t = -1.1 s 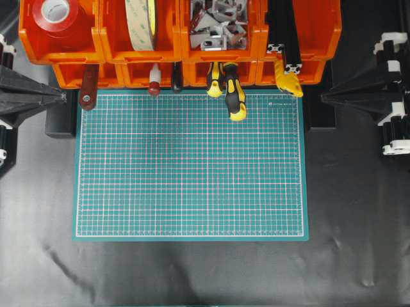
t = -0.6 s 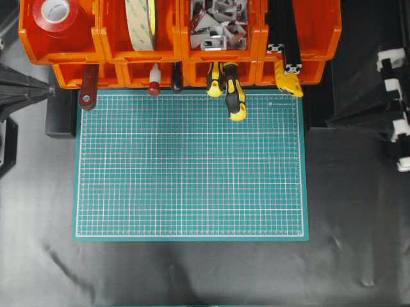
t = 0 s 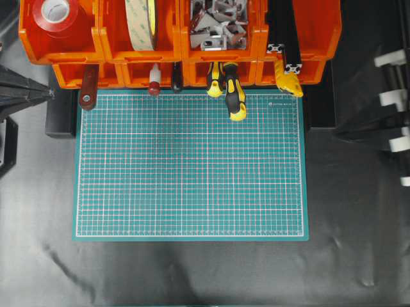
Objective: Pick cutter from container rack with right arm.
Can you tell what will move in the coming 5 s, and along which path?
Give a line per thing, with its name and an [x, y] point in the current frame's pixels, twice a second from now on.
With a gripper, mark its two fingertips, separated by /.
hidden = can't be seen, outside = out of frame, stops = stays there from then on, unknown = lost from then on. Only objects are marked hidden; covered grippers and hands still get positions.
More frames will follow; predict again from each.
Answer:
yellow cutter knife: [284, 69] [284, 69] [284, 69] [284, 69] [284, 69] [285, 71] [287, 76] [289, 81] [276, 117] [254, 170] [220, 186]
robot's left gripper: [57, 90]/[56, 96] [57, 91]/[56, 96] [56, 89]/[56, 94] [56, 89]/[55, 94] [56, 89]/[56, 94] [56, 89]/[56, 95] [57, 90]/[56, 95] [58, 91]/[57, 96] [55, 90]/[54, 96] [50, 96]/[49, 101] [48, 95]/[47, 100]
robot's right gripper: [335, 144]/[333, 135] [309, 121]/[308, 114] [313, 130]/[314, 123] [295, 146]/[299, 100] [282, 130]/[284, 91] [281, 122]/[284, 84] [280, 112]/[282, 93] [286, 120]/[289, 100] [283, 143]/[286, 122] [277, 213]/[277, 190] [228, 252]/[222, 232]

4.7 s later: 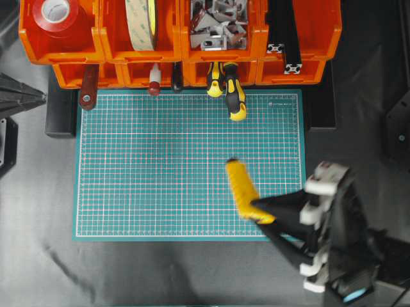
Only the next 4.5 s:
yellow cutter knife: [245, 192] [204, 182] [175, 175] [174, 169] [175, 162] [180, 169] [175, 184] [170, 189] stops
robot's left gripper: [50, 96]/[49, 101] [48, 95]/[47, 100] [42, 89]/[41, 94] [43, 90]/[43, 95] [44, 89]/[44, 94] [45, 90]/[44, 95] [41, 89]/[40, 94] stops
robot's right gripper: [258, 244]/[255, 223] [211, 242]/[203, 224] [182, 213]/[173, 196] [197, 219]/[187, 204] [194, 200]/[185, 185] [198, 205]/[189, 188] [207, 217]/[191, 183] [213, 211]/[201, 174] [236, 209]/[228, 165] [264, 203]/[258, 157]

